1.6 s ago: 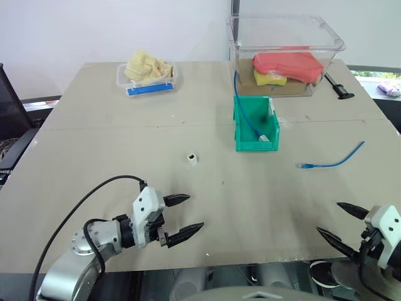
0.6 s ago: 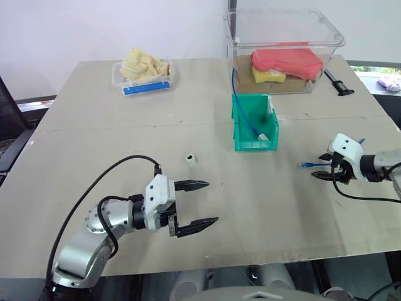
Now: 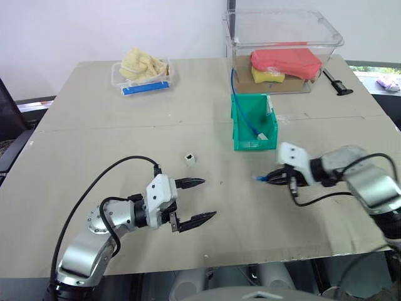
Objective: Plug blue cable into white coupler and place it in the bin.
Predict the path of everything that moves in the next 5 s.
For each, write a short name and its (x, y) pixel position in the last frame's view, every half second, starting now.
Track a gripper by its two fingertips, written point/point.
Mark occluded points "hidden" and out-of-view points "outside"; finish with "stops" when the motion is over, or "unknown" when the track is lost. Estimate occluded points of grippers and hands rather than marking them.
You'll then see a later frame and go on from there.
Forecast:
blue network cable: (289, 176) (276, 178) (266, 180) (267, 177) (273, 174) (285, 167) (296, 160) (291, 154) (281, 153) (271, 152) (270, 148)
left gripper: (206, 181)/(217, 212) (213, 177)/(222, 208) (220, 176)/(227, 203) (228, 182)/(233, 197) (239, 184)/(241, 189) (247, 177)/(249, 184) (255, 171)/(258, 178) (255, 160)/(257, 167) (252, 155)/(255, 162) (250, 150)/(252, 157) (250, 145)/(253, 152)
right gripper: (266, 176)/(265, 182) (271, 178)/(267, 195) (276, 180)/(270, 206) (286, 184)/(274, 207) (288, 184)/(272, 200) (274, 170)/(267, 183) (259, 156)/(262, 165) (257, 156)/(260, 164) (255, 156)/(258, 163) (253, 157)/(256, 163) (258, 148)/(260, 156)

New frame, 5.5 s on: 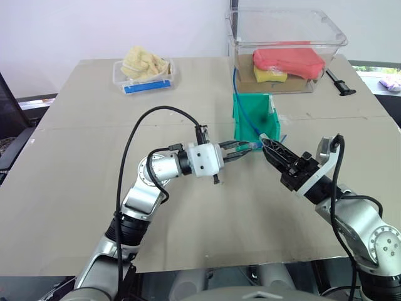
blue network cable: (269, 145) (269, 144) (268, 143) (269, 141) (278, 134) (285, 131) (296, 119) (294, 124) (282, 122) (226, 105) (209, 112)
white coupler: hidden hidden hidden hidden hidden (192, 159) (192, 159) (193, 160) (200, 163) (224, 170) (224, 170)
left gripper: (249, 142)/(253, 149) (249, 140)/(252, 147) (250, 140)/(253, 147) (250, 140)/(253, 147) (249, 142)/(251, 149) (202, 130)/(221, 154) (167, 152)/(188, 166) (181, 153)/(198, 166) (200, 160)/(209, 164) (230, 168)/(233, 176) (230, 169)/(233, 177)
right gripper: (261, 139)/(263, 149) (260, 137)/(262, 147) (258, 134)/(260, 146) (257, 133)/(259, 145) (258, 135)/(259, 140) (264, 134)/(266, 139) (264, 137)/(267, 143) (265, 146)/(266, 151) (259, 149)/(260, 154) (229, 148)/(227, 153) (218, 152)/(216, 158)

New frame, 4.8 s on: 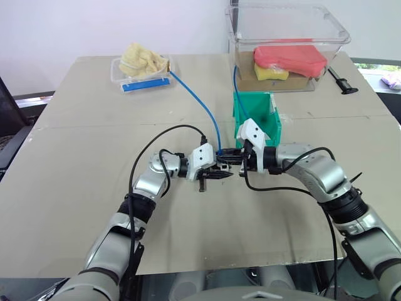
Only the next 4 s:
blue network cable: (207, 112) (211, 113) (210, 122) (208, 122) (199, 128) (197, 128) (203, 119) (219, 111) (234, 102)
white coupler: (224, 168) (224, 173) (222, 175) (221, 176) (222, 176) (222, 176) (230, 162) (244, 146) (258, 130)
left gripper: (230, 167)/(234, 174) (230, 172)/(232, 180) (228, 174)/(230, 182) (228, 175)/(230, 183) (228, 175)/(230, 183) (228, 175)/(230, 183) (224, 160)/(230, 169) (217, 142)/(228, 154) (210, 125)/(226, 140)
right gripper: (217, 151)/(216, 157) (219, 152)/(217, 159) (219, 162)/(217, 168) (217, 162)/(216, 167) (217, 166)/(217, 172) (221, 163)/(218, 174) (249, 147)/(240, 167) (281, 147)/(264, 168) (313, 147)/(287, 169)

